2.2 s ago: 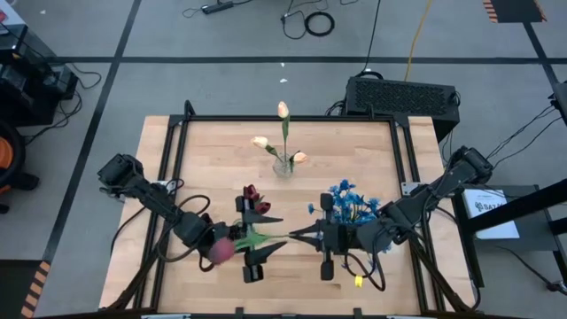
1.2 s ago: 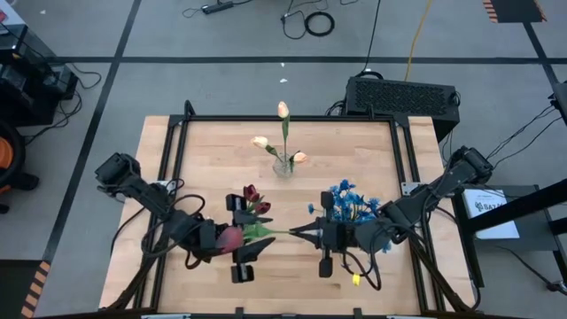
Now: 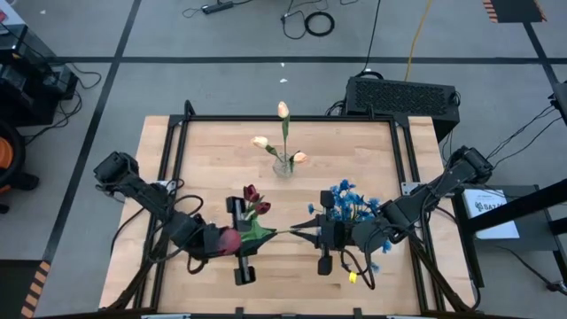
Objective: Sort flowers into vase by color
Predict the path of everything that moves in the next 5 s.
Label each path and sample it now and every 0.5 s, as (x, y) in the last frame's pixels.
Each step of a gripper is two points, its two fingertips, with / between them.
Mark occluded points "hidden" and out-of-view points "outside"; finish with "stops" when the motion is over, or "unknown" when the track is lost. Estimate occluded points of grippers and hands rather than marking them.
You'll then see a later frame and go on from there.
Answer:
dark red tulip: (245, 237) (209, 233) (193, 224) (203, 229) (208, 226) (212, 218) (217, 217) (224, 219) stops
robot's left gripper: (275, 232)/(275, 234) (241, 226)/(241, 227) (222, 229)/(221, 230) (219, 231)/(219, 232) (226, 230)/(226, 232) (225, 219)/(225, 220) (231, 222)/(231, 223) (235, 224)/(235, 226) (231, 219)/(231, 231) (228, 213)/(230, 233) (213, 221)/(212, 243)
robot's right gripper: (290, 230)/(290, 228) (297, 243)/(299, 220) (306, 242)/(309, 218) stops

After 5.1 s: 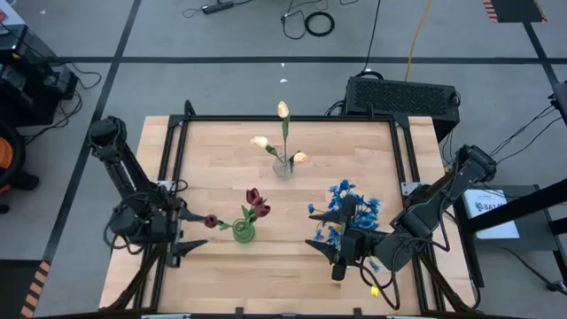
robot's left gripper: (209, 221)/(207, 243) (194, 215)/(194, 239) (181, 186)/(182, 193) (210, 192)/(210, 192) (221, 182)/(221, 182) (228, 173)/(228, 173) (232, 185)/(232, 185) (232, 187)/(232, 188) (231, 189)/(231, 189) stops
robot's right gripper: (306, 239)/(309, 217) (346, 200)/(347, 189) (388, 160)/(388, 160) (390, 165)/(390, 165) (383, 174)/(383, 174) (373, 183)/(373, 183) (366, 192)/(366, 192) (361, 195)/(361, 195) (357, 191)/(357, 191) (354, 183)/(354, 183) (354, 186)/(354, 186)

